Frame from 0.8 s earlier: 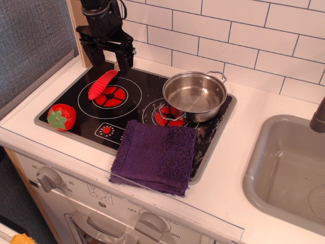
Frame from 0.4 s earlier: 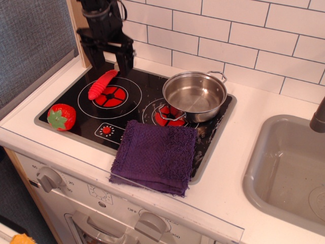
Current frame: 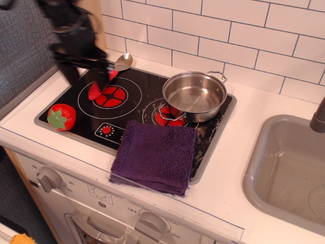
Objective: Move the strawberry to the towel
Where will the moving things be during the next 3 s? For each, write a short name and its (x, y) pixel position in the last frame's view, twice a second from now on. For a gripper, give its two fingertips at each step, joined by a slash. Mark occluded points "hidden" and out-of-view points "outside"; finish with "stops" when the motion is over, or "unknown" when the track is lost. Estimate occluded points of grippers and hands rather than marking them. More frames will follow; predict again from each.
red toy strawberry: (62, 117) (58, 116) (66, 118) (92, 127) (118, 136) (138, 142) (140, 139)
black robot gripper: (74, 83)/(103, 89) (54, 105)/(83, 112) (53, 121)/(82, 130) (82, 130)/(108, 142) (110, 139)/(134, 154) (130, 144)/(151, 162) (127, 135)/(151, 155)

